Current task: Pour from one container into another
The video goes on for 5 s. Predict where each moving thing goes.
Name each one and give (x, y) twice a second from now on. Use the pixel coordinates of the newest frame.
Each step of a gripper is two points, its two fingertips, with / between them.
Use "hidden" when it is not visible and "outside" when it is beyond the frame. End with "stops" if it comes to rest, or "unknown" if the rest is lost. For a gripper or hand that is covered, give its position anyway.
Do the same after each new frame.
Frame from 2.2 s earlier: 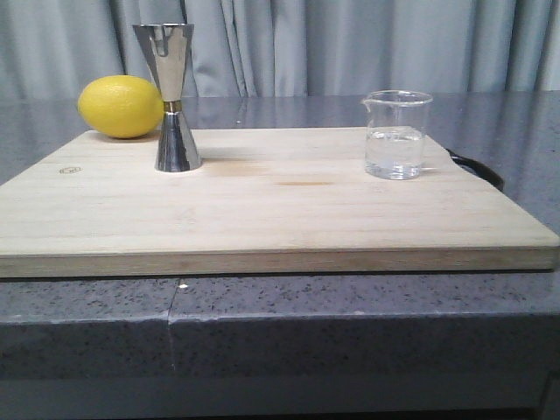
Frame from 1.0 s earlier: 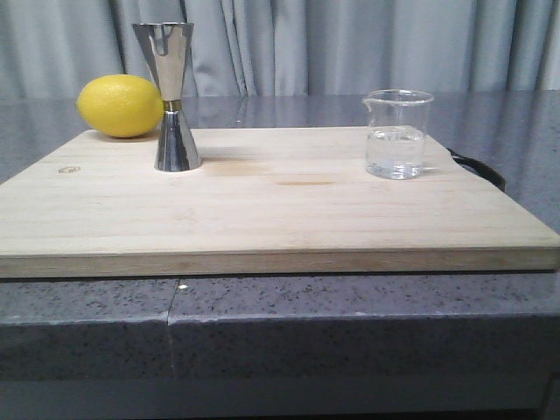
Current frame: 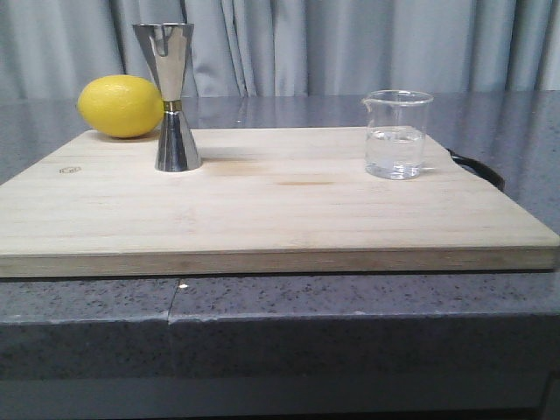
steel double-cone jigger: (172, 98) (172, 98) (172, 98) (172, 98) (172, 98) (172, 98) (172, 98) (172, 98) (172, 98) (173, 93) (178, 67)
robot's left gripper: outside outside outside outside outside outside (20, 58)/(47, 50) (139, 88)/(156, 79) (196, 86)/(211, 81) (200, 84)/(207, 81) (208, 50)/(214, 46)

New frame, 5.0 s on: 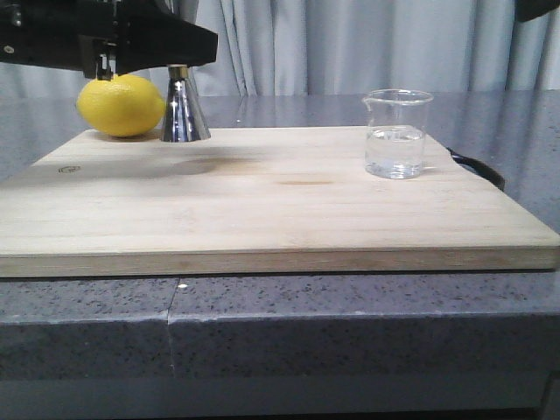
steel double-cone jigger: (178, 67) (179, 54) (180, 46) stops
small clear glass beaker: (396, 135) (396, 135) (396, 135) (396, 135) (389, 133) (367, 57) (353, 0) hidden hidden hidden hidden
robot's left gripper: (208, 50)/(214, 46) (211, 30)/(216, 26) stops
robot's right gripper: outside (434, 69)/(512, 69) (385, 123)/(457, 115) (351, 136)/(416, 123) (365, 132)/(404, 124) (350, 33)/(390, 30) outside outside outside outside outside

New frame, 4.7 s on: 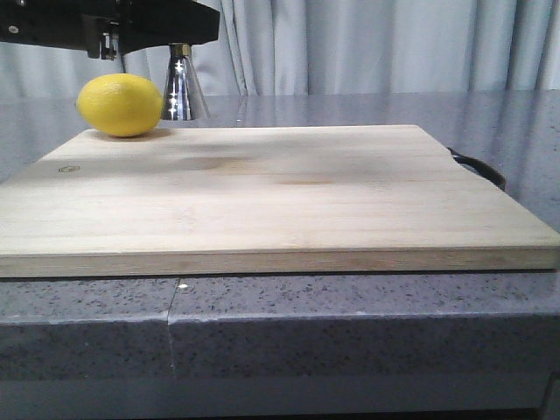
small clear glass beaker: hidden hidden hidden hidden hidden hidden hidden (379, 0) (409, 56) (398, 93) (387, 112)
robot's right gripper: outside outside outside outside outside outside outside outside (395, 46)/(436, 47) (381, 102)/(420, 101) (367, 112)/(405, 110)

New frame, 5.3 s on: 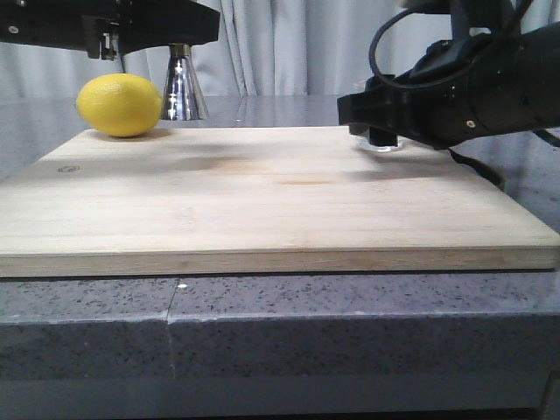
steel double-cone jigger: (180, 46) (180, 46) (180, 46) (180, 46) (190, 55) (198, 73) (200, 93) (200, 97) stops
robot's left gripper: (211, 30)/(216, 26) (211, 30)/(216, 26) (211, 30)/(216, 26) (211, 30)/(216, 26) (217, 28)/(222, 28) (231, 70)/(236, 71) (231, 79)/(237, 80) (231, 81)/(237, 83) (222, 109)/(230, 112) (120, 81)/(136, 87) outside
robot's right gripper: (359, 122)/(402, 117) (362, 106)/(429, 99) outside outside outside outside outside outside outside outside outside

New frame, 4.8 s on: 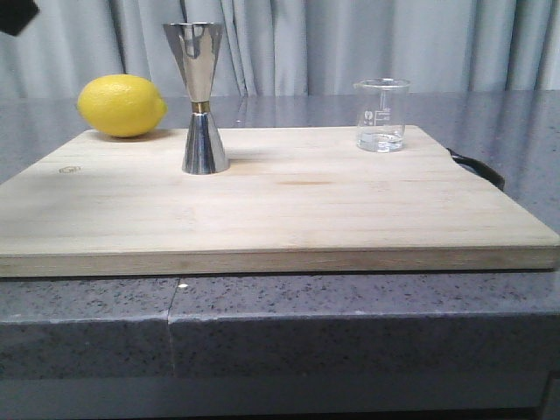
robot's left gripper: (1, 17)/(24, 15) outside stops

